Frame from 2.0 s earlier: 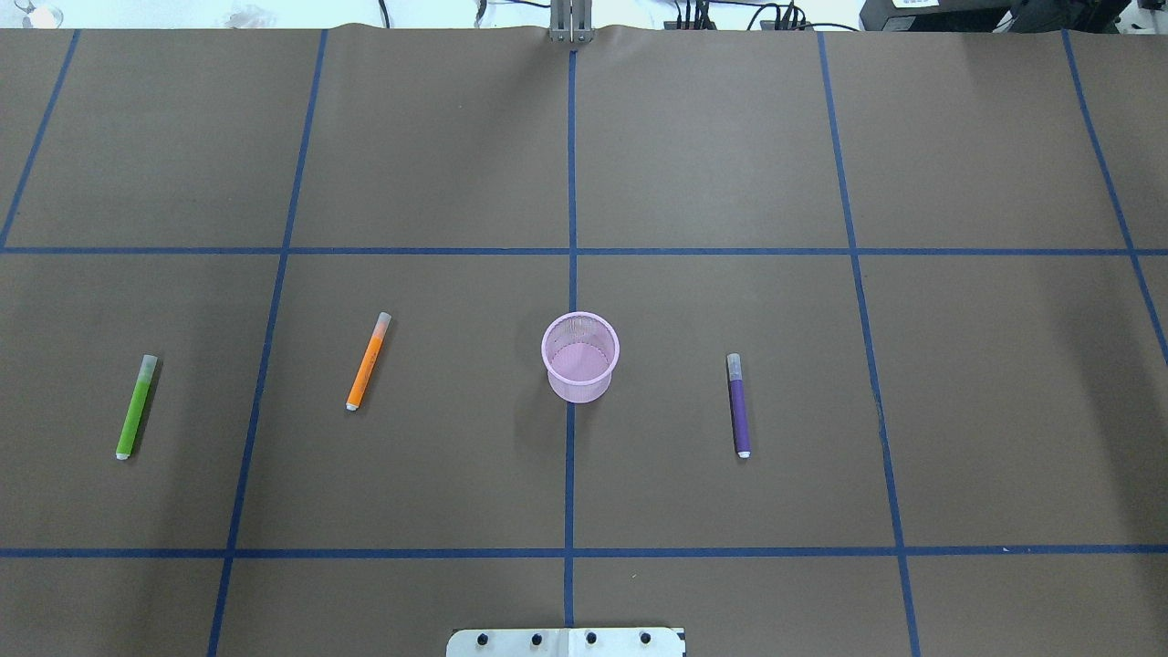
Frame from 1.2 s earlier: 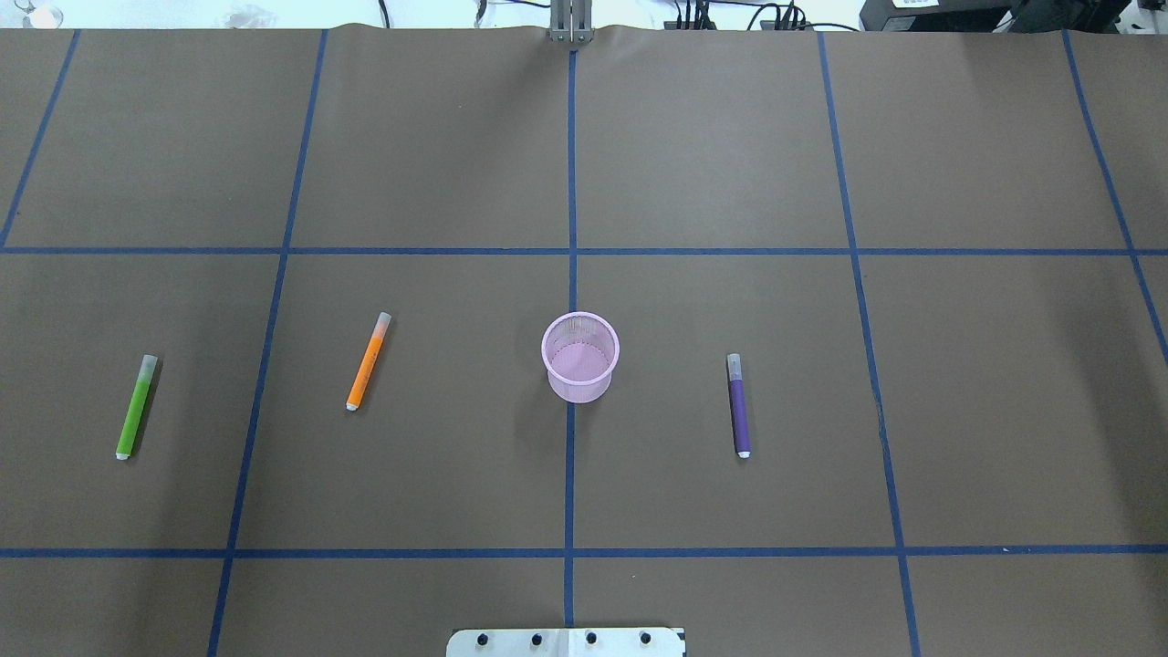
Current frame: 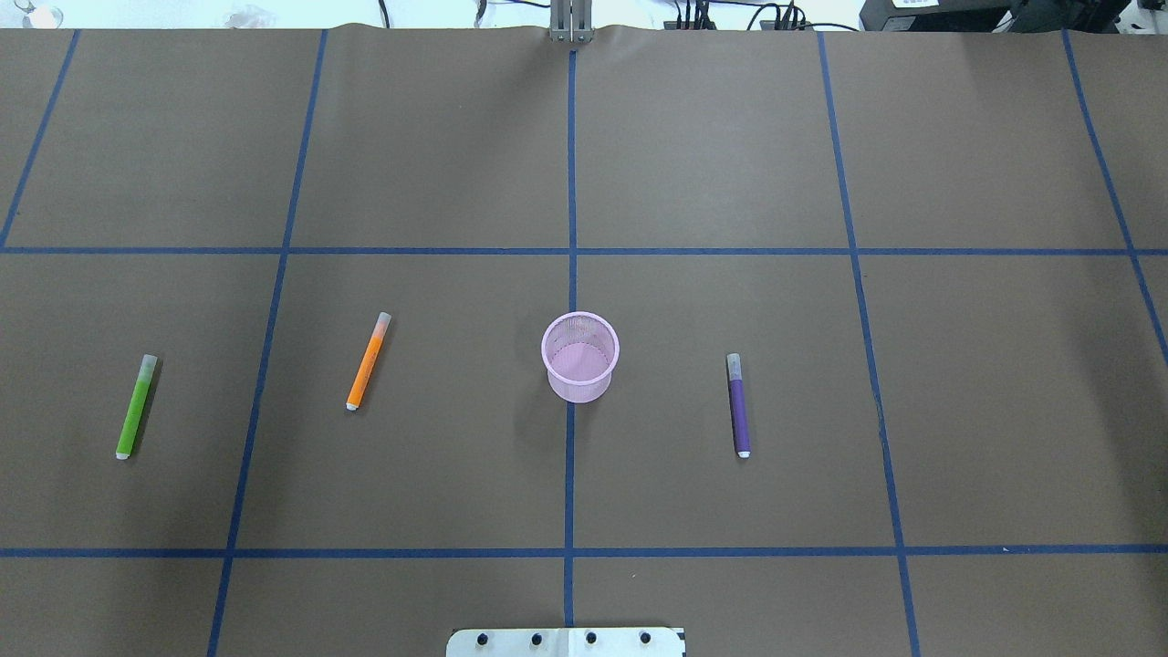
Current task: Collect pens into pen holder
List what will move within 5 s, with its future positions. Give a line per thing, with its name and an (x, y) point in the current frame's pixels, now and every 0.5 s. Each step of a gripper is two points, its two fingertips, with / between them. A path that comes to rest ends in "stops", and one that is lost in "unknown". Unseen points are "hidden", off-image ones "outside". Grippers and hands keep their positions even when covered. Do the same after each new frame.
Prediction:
yellow pen: hidden hidden hidden hidden hidden hidden hidden hidden hidden (832, 239) (678, 262)
robot's right gripper: outside outside outside outside outside outside outside outside (1019, 238)/(1028, 234) (826, 214)/(834, 210) (653, 235)/(663, 231)

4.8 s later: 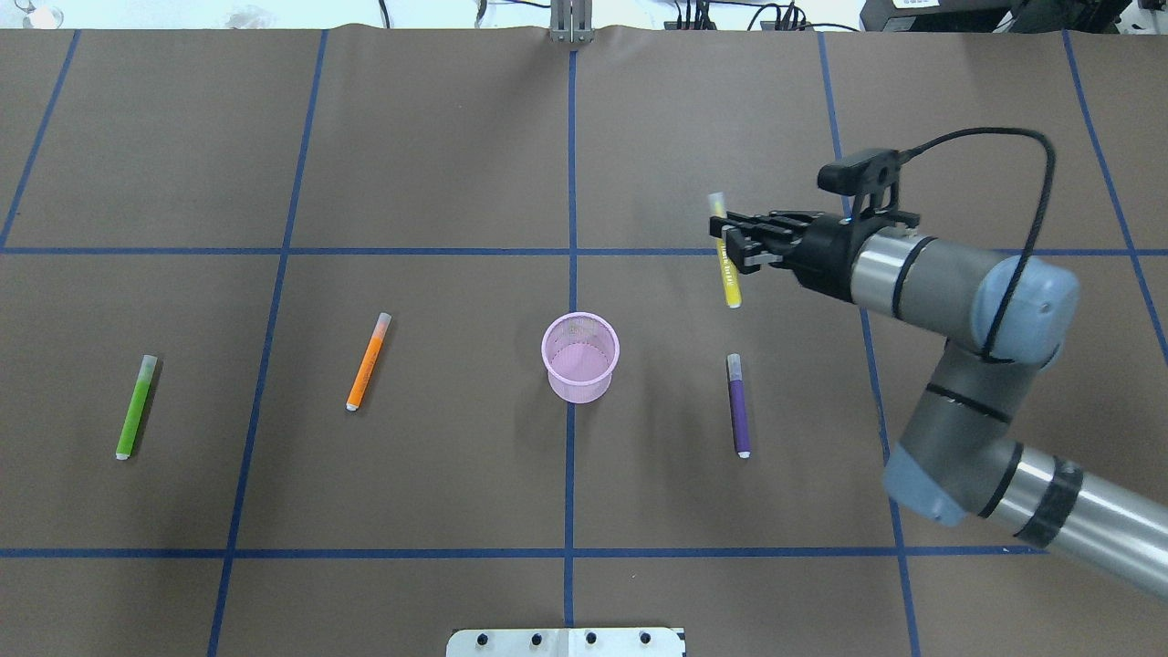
yellow pen: (725, 250) (614, 283) (593, 308) (580, 306) (578, 330) (577, 343) stops
robot's left gripper: outside outside outside outside outside outside outside outside/(32, 301) (56, 334)/(122, 342) (95, 362)/(156, 372) (123, 380)/(155, 386)
robot's right gripper: (713, 223)/(722, 219) (596, 259)/(608, 254) (579, 288)/(591, 283) (567, 282)/(580, 278) (544, 294)/(596, 276) (529, 277)/(601, 253) (592, 214)/(663, 197) (759, 176)/(826, 170) (954, 147)/(1024, 131) (1050, 156)/(1122, 136) (1058, 161)/(1130, 141)

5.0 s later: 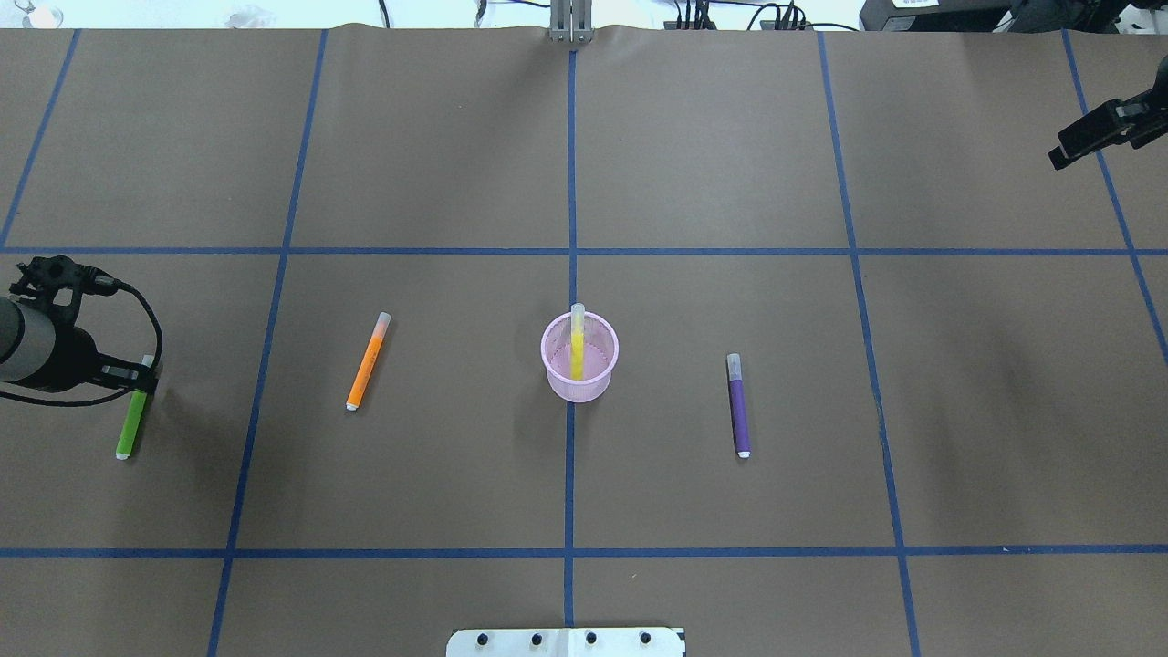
green pen: (135, 407) (135, 407) (135, 407) (134, 407) (139, 399) (175, 367) (294, 309) (465, 264) (570, 290) (580, 305) (591, 353)
robot's left gripper: (122, 379)/(156, 386) (126, 385)/(154, 391) (128, 387)/(154, 393) (129, 389)/(154, 395) (138, 387)/(150, 390) (183, 347)/(195, 351) (343, 260)/(353, 267) (487, 245)/(496, 254) (577, 275)/(585, 284) (584, 294)/(593, 304) (567, 284)/(606, 328)

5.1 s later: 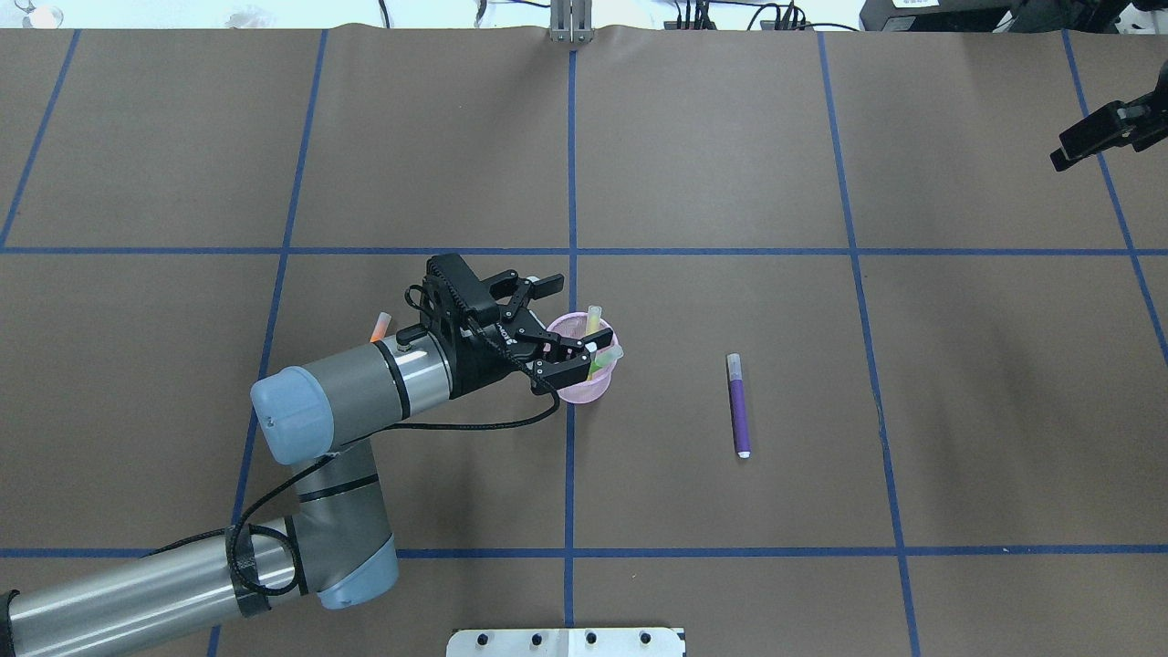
robot's left gripper: (564, 282)/(608, 331) (548, 266)/(596, 318) (436, 257)/(492, 307) (257, 238)/(324, 279) (112, 242)/(187, 277) (97, 245)/(172, 280) (104, 245)/(179, 279) stops
robot's right gripper: (1059, 162)/(1132, 143) (1045, 154)/(1120, 139) (956, 170)/(1028, 166) (860, 221)/(934, 225) (793, 285)/(866, 287) (733, 338)/(803, 341) (717, 365)/(778, 366) (718, 388)/(761, 387) (728, 395)/(752, 394) stops

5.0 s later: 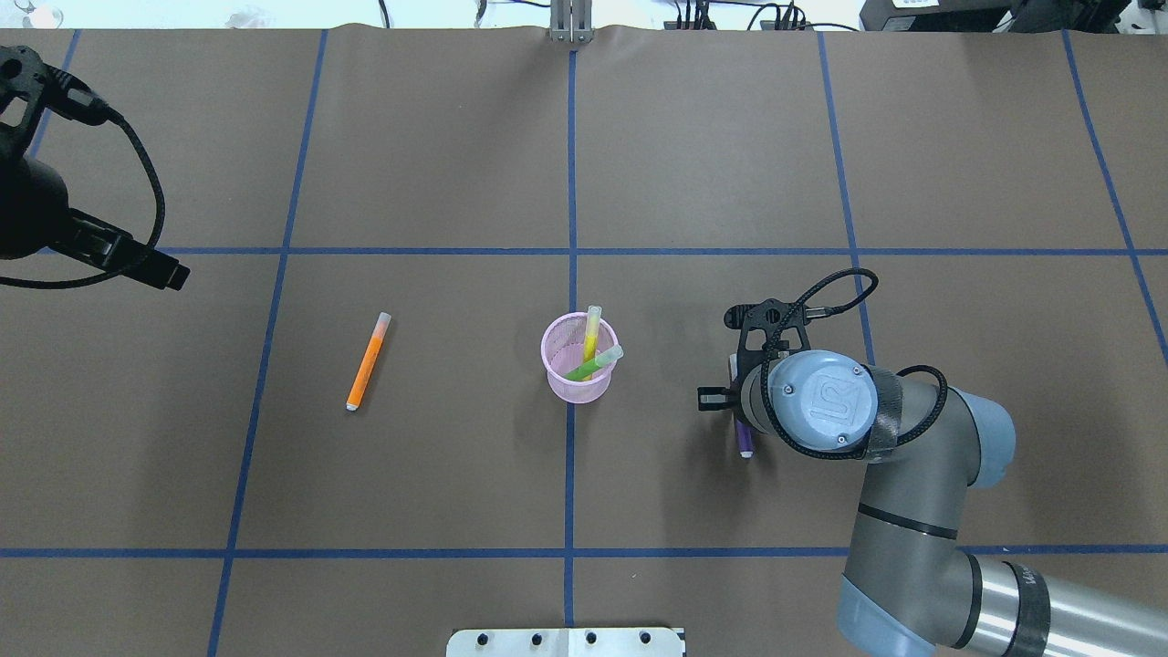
purple pen: (741, 405) (739, 380) (682, 315) (625, 272) (588, 287) (582, 320) (579, 341) hidden hidden (577, 341) (577, 341)
robot's left gripper: (106, 243)/(181, 278) (107, 244)/(182, 279) (109, 245)/(183, 280) (110, 247)/(184, 280) (110, 248)/(185, 281) (114, 247)/(187, 279) (116, 246)/(190, 278) (122, 252)/(195, 284) (195, 286)/(266, 309) (289, 307)/(357, 320) (326, 314)/(385, 325)
robot's right gripper: (733, 398)/(745, 397) (729, 374)/(742, 374) (684, 279)/(698, 280) (610, 257)/(625, 259) (576, 274)/(590, 276) (567, 303)/(581, 304) (549, 309)/(592, 312) (534, 281)/(612, 292) (622, 218)/(698, 231) (753, 172)/(828, 173) (865, 163)/(938, 154)

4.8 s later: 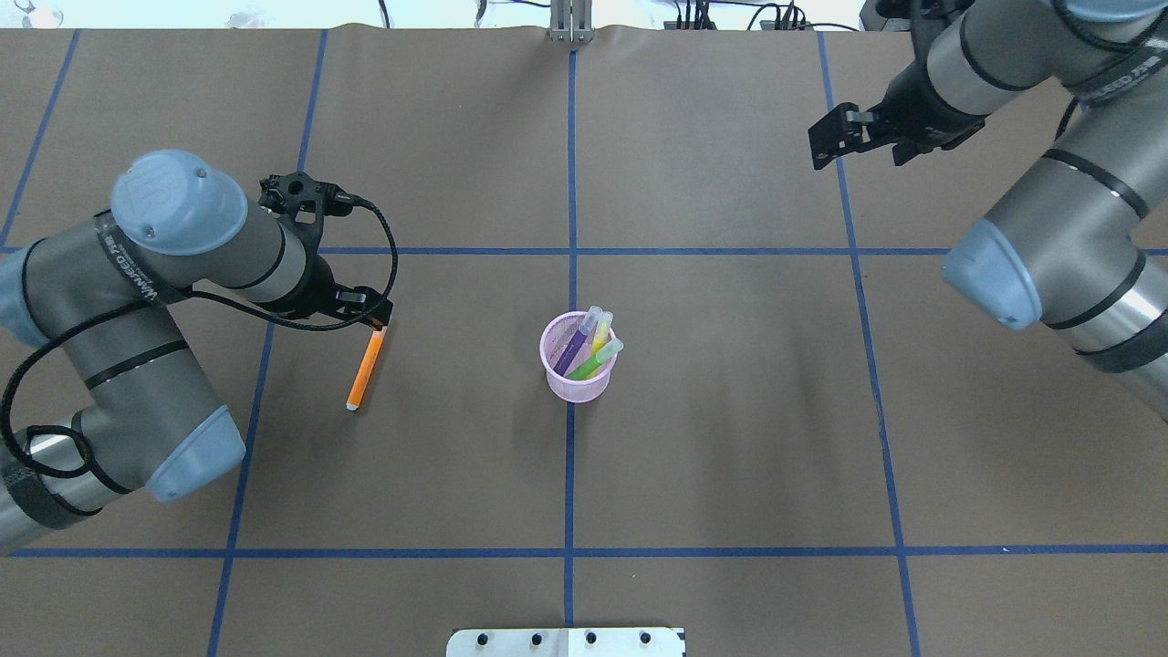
orange pen: (369, 361) (370, 362) (371, 363) (373, 363) (376, 363) (378, 363) (378, 363) (378, 362) (442, 309) (504, 268) (551, 290)
robot's left gripper: (317, 312)/(380, 323) (347, 327)/(397, 337) (372, 345)/(396, 350) (370, 347)/(393, 352) (372, 348)/(391, 352) (372, 348)/(390, 353) (374, 348)/(392, 352) (383, 343)/(394, 346) (439, 287)/(450, 290) (501, 246)/(510, 251) (557, 273)/(564, 283)
robot's right gripper: (836, 162)/(909, 156) (881, 164)/(953, 154) stops

